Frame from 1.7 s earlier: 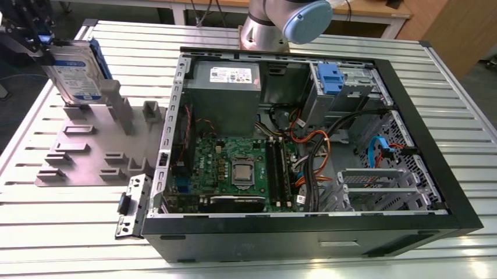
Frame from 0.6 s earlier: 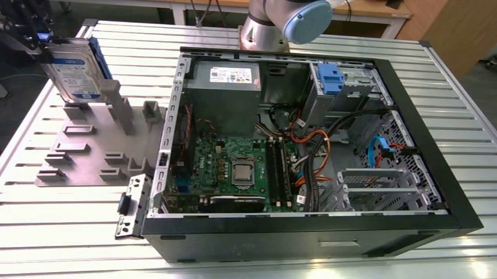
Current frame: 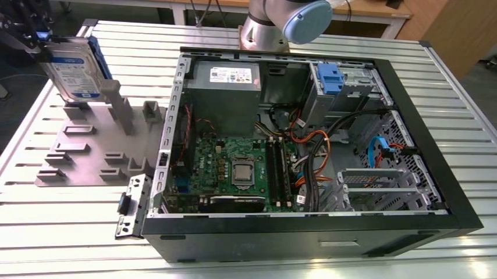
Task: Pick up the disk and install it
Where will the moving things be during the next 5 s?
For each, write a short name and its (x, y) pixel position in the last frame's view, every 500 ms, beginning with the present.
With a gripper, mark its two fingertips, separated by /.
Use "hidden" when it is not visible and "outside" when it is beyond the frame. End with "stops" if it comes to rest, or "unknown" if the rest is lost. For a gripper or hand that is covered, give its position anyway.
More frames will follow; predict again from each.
gripper: (53, 51)/(47, 60) (52, 50)/(46, 59) (52, 49)/(46, 58) (51, 48)/(45, 57) (50, 47)/(44, 56) (50, 46)/(43, 55) (50, 46)/(43, 55) (49, 45)/(43, 54) stops

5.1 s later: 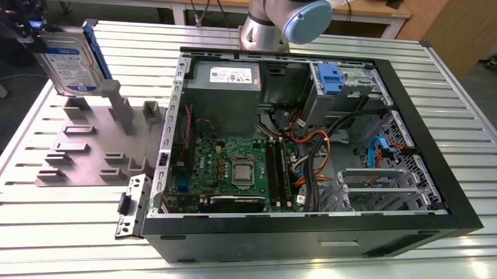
hard disk in blue caddy: (73, 61) (73, 60) (73, 60) (72, 59) (72, 58) (71, 57) (71, 56) (70, 54) (69, 53) stops
gripper: (47, 42)/(41, 51) (47, 41)/(40, 50) (46, 40)/(40, 49) (46, 39)/(39, 48) (45, 38)/(38, 47) (45, 37)/(38, 46) (44, 36)/(37, 45) (43, 34)/(36, 43) (42, 33)/(35, 42) stops

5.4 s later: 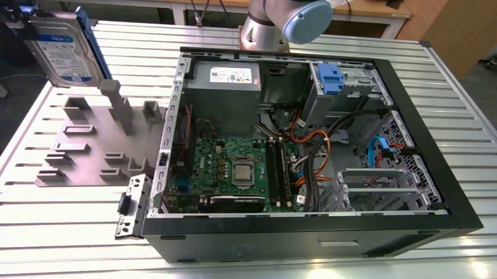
gripper: (40, 29)/(33, 38) (39, 27)/(32, 36) (38, 26)/(31, 35) (38, 25)/(30, 34) (37, 24)/(30, 33) (36, 23)/(29, 32) stops

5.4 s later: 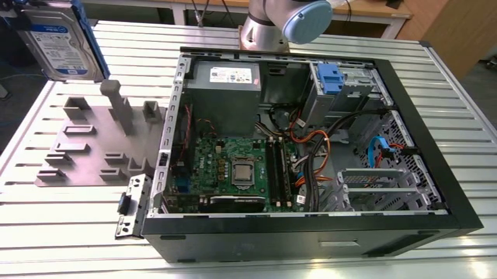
gripper: (34, 19)/(26, 28) (34, 18)/(26, 27) (33, 17)/(25, 26) (33, 17)/(25, 25) (32, 15)/(24, 24) (31, 14)/(24, 23) (31, 13)/(23, 22) (30, 12)/(22, 21) (29, 11)/(21, 20) stops

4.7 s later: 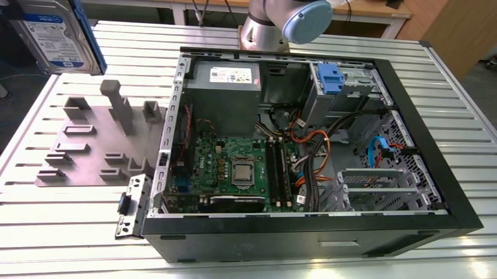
hard disk in blue caddy: (58, 34) (58, 34) (57, 33) (57, 32) (56, 30) (56, 28) (55, 27) (53, 24) (52, 21) (51, 19) (50, 17)
gripper: (28, 9)/(20, 18) (28, 8)/(19, 17) (28, 7)/(19, 16) (28, 6)/(20, 15) (28, 6)/(20, 15) (26, 3)/(18, 12) (25, 1)/(17, 10) outside/(15, 7) outside/(12, 3) outside outside

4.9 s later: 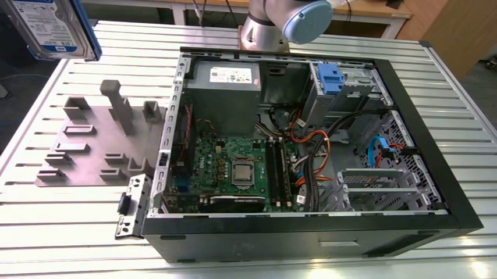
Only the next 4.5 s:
hard disk in blue caddy: (50, 17) (49, 15) (47, 12) (45, 8) (44, 5) (43, 3) (41, 2) stops

